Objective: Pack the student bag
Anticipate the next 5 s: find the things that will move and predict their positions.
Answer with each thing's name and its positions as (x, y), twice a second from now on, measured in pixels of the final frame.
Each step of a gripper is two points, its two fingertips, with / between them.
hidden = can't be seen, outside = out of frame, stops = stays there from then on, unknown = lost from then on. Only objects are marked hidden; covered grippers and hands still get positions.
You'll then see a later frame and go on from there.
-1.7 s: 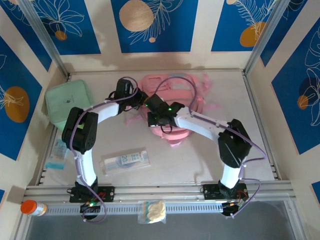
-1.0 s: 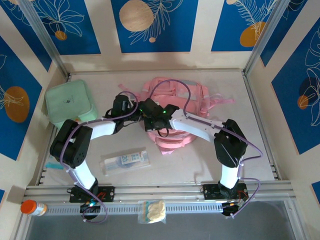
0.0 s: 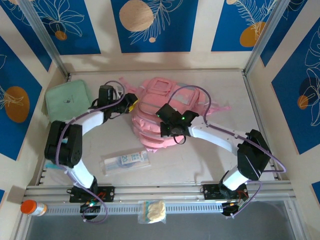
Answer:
pink backpack: (166, 110) (166, 110) (166, 110) (166, 110) (162, 106) (159, 103) stops
clear plastic pencil case: (126, 161) (125, 162) (125, 162) (124, 162) (120, 163) (117, 163) stops
robot's left gripper: (136, 104)/(139, 99) (144, 120)/(147, 112) (152, 126)/(155, 121) (150, 121)/(150, 121) (138, 113)/(138, 113) (135, 108)/(135, 108) (127, 102)/(127, 102) (123, 105)/(128, 100) (138, 115)/(146, 111) (142, 116)/(151, 112) (140, 118)/(149, 113)
robot's right gripper: (168, 130)/(168, 130) (167, 132)/(167, 132) (166, 131)/(166, 131) (170, 131)/(170, 131) (180, 117)/(180, 117) (176, 114)/(176, 114) (175, 117)/(175, 117) (174, 120)/(181, 119) (164, 108)/(173, 110) (163, 110)/(169, 112) (164, 109)/(165, 109)

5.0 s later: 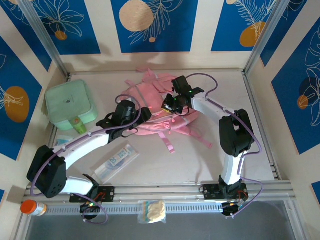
robot's left gripper: (140, 118)/(149, 113) (142, 123)/(153, 120) (145, 120)/(161, 117) (138, 118)/(156, 114) (140, 120)/(150, 118) (140, 116)/(150, 117) (141, 116)/(145, 117) (138, 114)/(138, 114) (145, 116)/(145, 116) (160, 124)/(161, 124) (161, 123)/(161, 123)
robot's right gripper: (164, 109)/(165, 109) (164, 106)/(164, 106) (164, 106)/(164, 106) (163, 107)/(163, 107) (162, 107)/(162, 107) (162, 107)/(162, 107) (162, 106)/(162, 106) (165, 105)/(165, 105) (171, 101)/(171, 101) (175, 102)/(179, 107) (168, 112)/(168, 112)

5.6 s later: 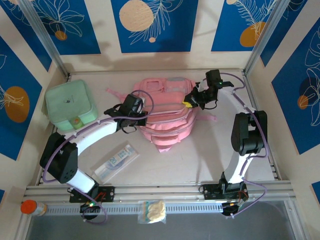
pink backpack: (165, 109) (166, 110) (165, 109) (165, 108) (164, 106) (164, 106) (164, 106) (163, 106) (163, 106) (163, 106) (165, 102)
clear plastic pencil case: (117, 163) (117, 163) (117, 163) (117, 163) (117, 163) (117, 163) (117, 163) (119, 162) (124, 159) (123, 159) (128, 158)
robot's left gripper: (144, 118)/(145, 118) (150, 122)/(150, 122) (145, 118)/(146, 118) (140, 110)/(143, 111) (121, 123)/(135, 123) (98, 158)/(114, 148) (95, 172)/(110, 159) (101, 170)/(116, 159) (102, 160)/(116, 149) (107, 160)/(119, 152) (119, 161)/(129, 153)
robot's right gripper: (184, 103)/(184, 103) (179, 109)/(184, 117) (183, 110)/(183, 110) (180, 103)/(181, 105) (169, 114)/(179, 120) (148, 144)/(160, 144) (146, 146)/(158, 146) (145, 146)/(157, 147) (138, 155)/(150, 156) (134, 150)/(146, 152) (127, 130)/(138, 133)

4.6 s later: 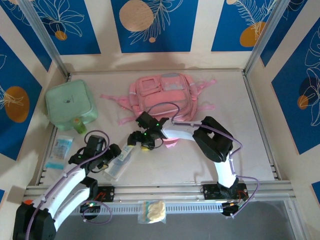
pink backpack: (163, 106) (165, 101) (165, 101) (165, 101) (165, 102) (165, 102) (165, 102) (165, 102) (165, 102) (165, 102) (170, 109)
clear plastic pencil case: (122, 158) (130, 158) (130, 158) (132, 158) (136, 155) (158, 140) (180, 124) (191, 117) (195, 116) stops
robot's left gripper: (107, 160)/(119, 152) (119, 161)/(129, 153) (120, 162)/(126, 158) (125, 162)/(127, 161) (126, 162)/(127, 162) (123, 151)/(128, 149) (133, 109)/(144, 111) (150, 99)/(158, 110) (153, 95)/(158, 104) (159, 95)/(159, 95) (164, 102)/(164, 103)
robot's right gripper: (131, 145)/(143, 147) (129, 131)/(141, 133) (132, 151)/(145, 153) (127, 148)/(139, 152) (134, 154)/(137, 154) (139, 148)/(139, 148) (176, 121)/(176, 121) (200, 115)/(200, 115) (201, 114)/(201, 114) (201, 114)/(201, 114) (199, 115)/(199, 115)

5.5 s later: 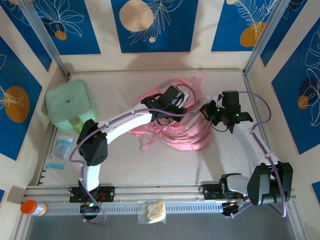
pink backpack: (175, 116) (173, 116) (173, 115) (173, 115) (173, 115) (170, 116) (169, 116) (165, 116) (161, 116) stops
clear plastic pencil case: (194, 113) (184, 111) (188, 110) (190, 108) (188, 105) (187, 106) (185, 107) (180, 109) (172, 111) (170, 111) (170, 111)
robot's left gripper: (181, 112)/(182, 112) (182, 110)/(182, 110) (181, 108)/(181, 108) (181, 109)/(181, 109) (181, 109)/(181, 109) (178, 109)/(178, 109) (178, 108)/(178, 108) (177, 108)/(177, 108) (170, 108)/(170, 108) (168, 112)/(168, 112) (162, 113)/(162, 113)
robot's right gripper: (200, 111)/(200, 111) (191, 108)/(191, 108) (190, 109)/(194, 114) (204, 104)/(208, 108) (202, 104)/(202, 104) (192, 103)/(192, 103) (198, 105)/(198, 105) (193, 111)/(193, 111) (185, 109)/(186, 109) (186, 114)/(186, 114) (190, 110)/(194, 115)

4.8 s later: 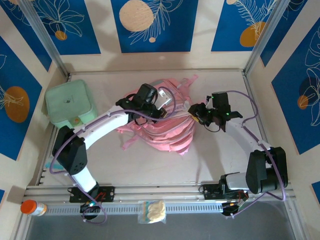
pink backpack: (160, 116) (160, 117) (158, 119) (153, 120) (147, 121) (147, 122) (150, 123) (151, 123) stops
clear plastic pencil case: (170, 111) (170, 112) (166, 113) (160, 114) (157, 113) (155, 116) (159, 116) (160, 117) (158, 118) (156, 117) (156, 116)
robot's left gripper: (165, 113)/(165, 113) (160, 113)/(161, 114) (160, 113)/(160, 113) (160, 114)/(161, 115) (162, 114)/(162, 114) (161, 119)/(161, 119) (162, 119)/(162, 120) (162, 119)/(162, 119) (164, 119)/(164, 119) (165, 118)/(165, 118) (164, 116)/(164, 116)
robot's right gripper: (190, 112)/(194, 116) (188, 109)/(189, 110) (183, 114)/(183, 114) (175, 110)/(175, 110) (171, 105)/(171, 105) (166, 104)/(166, 104) (173, 106)/(175, 108) (179, 114)/(179, 114) (171, 111)/(171, 111) (169, 109)/(169, 109) (169, 108)/(170, 109)

